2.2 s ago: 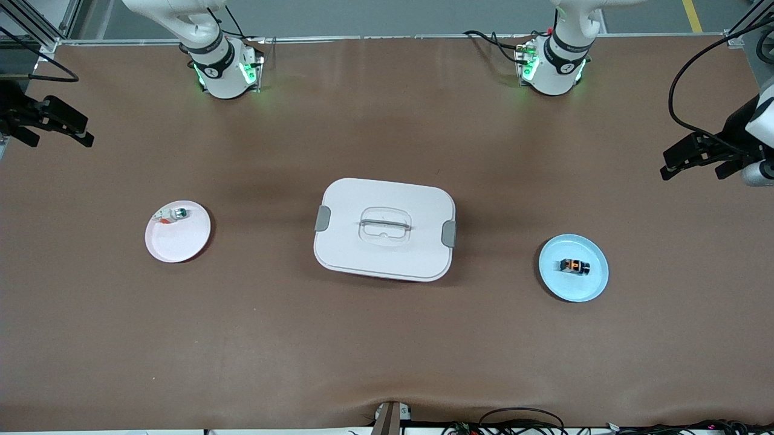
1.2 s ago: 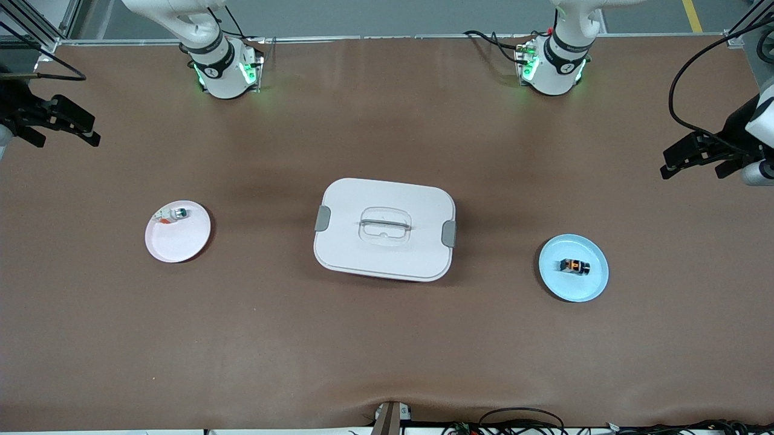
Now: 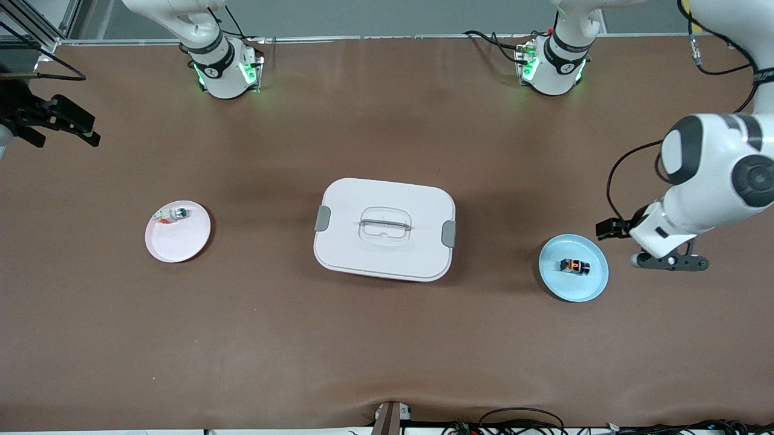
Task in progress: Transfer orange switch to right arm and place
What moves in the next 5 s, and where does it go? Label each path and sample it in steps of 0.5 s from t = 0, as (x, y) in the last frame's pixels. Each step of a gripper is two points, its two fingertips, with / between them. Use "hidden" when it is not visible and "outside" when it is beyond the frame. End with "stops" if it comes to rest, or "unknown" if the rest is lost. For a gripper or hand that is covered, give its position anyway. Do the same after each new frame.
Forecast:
orange and black switch: (574, 266) (574, 266) (574, 266) (574, 266) (574, 266) (574, 266) (580, 267) (595, 253) (588, 228) (542, 202) (461, 187)
robot's left gripper: (601, 237)/(640, 239) (574, 254)/(610, 259) (563, 259)/(597, 264) (558, 262)/(591, 268) (558, 265)/(591, 271) (562, 268)/(587, 272) (568, 273)/(594, 277) (588, 260)/(616, 263) (594, 236)/(621, 234) (541, 203)/(563, 189) (451, 203)/(465, 178)
robot's right gripper: (46, 143)/(96, 142) (45, 143)/(95, 142) (43, 144)/(94, 143) (41, 144)/(92, 143) (40, 143)/(92, 143) (40, 142)/(92, 143) (42, 142)/(92, 144) (42, 141)/(92, 143) (41, 141)/(92, 143) (39, 141)/(90, 143) (50, 157)/(99, 159)

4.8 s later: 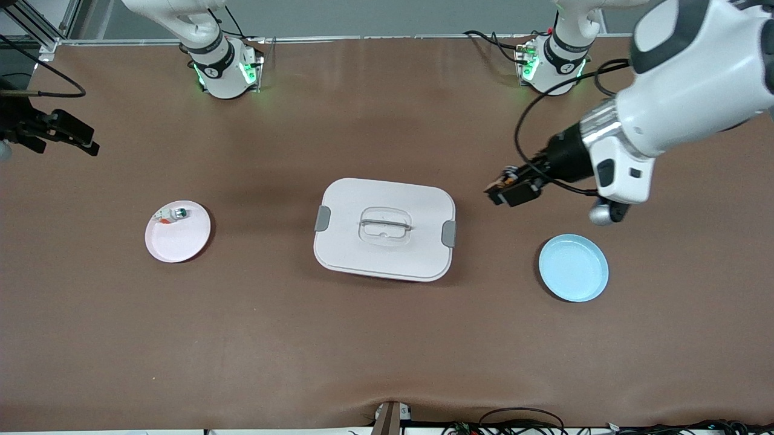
orange and black switch: (499, 188) (410, 185) (352, 185) (342, 187) stops
robot's left gripper: (493, 199)/(511, 179) (407, 198)/(416, 170) (351, 202)/(354, 172) (340, 203)/(343, 174) stops
robot's right gripper: (46, 149)/(95, 151) (78, 185)/(122, 188) (83, 194)/(127, 197) (153, 196)/(187, 193) (213, 198)/(239, 188) (261, 201)/(288, 185) (301, 203)/(329, 189) (312, 203)/(340, 188) (321, 200)/(349, 187) (322, 199)/(351, 186) (329, 200)/(353, 188)

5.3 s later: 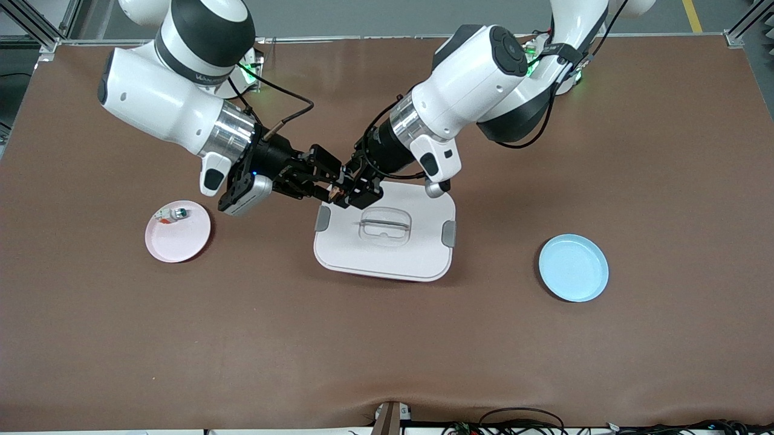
orange and black switch: (342, 187) (342, 187) (342, 187) (311, 196) (280, 204) (242, 212) (204, 218) (185, 224) (172, 233) stops
robot's left gripper: (340, 203)/(343, 175) (339, 203)/(343, 175) (340, 204)/(344, 175) (347, 212)/(352, 175) (384, 241)/(389, 205) (425, 247)/(436, 215) (474, 228)/(505, 211) (551, 236)/(588, 230) (623, 229)/(666, 224) (662, 218)/(711, 218) (667, 214)/(717, 214)
robot's right gripper: (333, 199)/(354, 188) (339, 198)/(354, 190) (341, 198)/(354, 190) (339, 201)/(353, 191) (291, 214)/(305, 201) (236, 222)/(248, 207) (194, 226)/(202, 210) (185, 233)/(192, 218) (167, 243)/(173, 228) (170, 245)/(176, 232) (178, 245)/(183, 232)

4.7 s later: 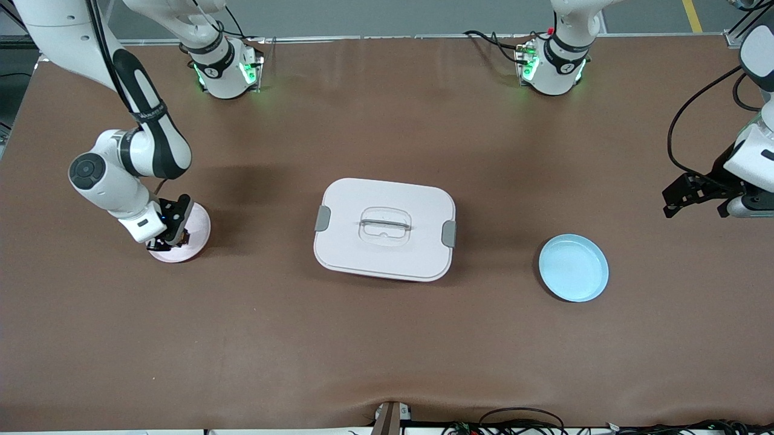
robot's left gripper: (668, 215)/(718, 214) (666, 212)/(717, 212) (664, 201)/(716, 201) (669, 163)/(722, 163) (667, 151)/(722, 151) (661, 152)/(713, 151) stops
robot's right gripper: (176, 245)/(181, 232) (180, 244)/(185, 231) (177, 243)/(183, 229) (171, 248)/(182, 219) (153, 240)/(171, 211) (122, 231)/(151, 206) (114, 217)/(154, 203) (79, 209)/(125, 204) (38, 205)/(88, 205) (25, 183)/(75, 185) (14, 163)/(63, 166)

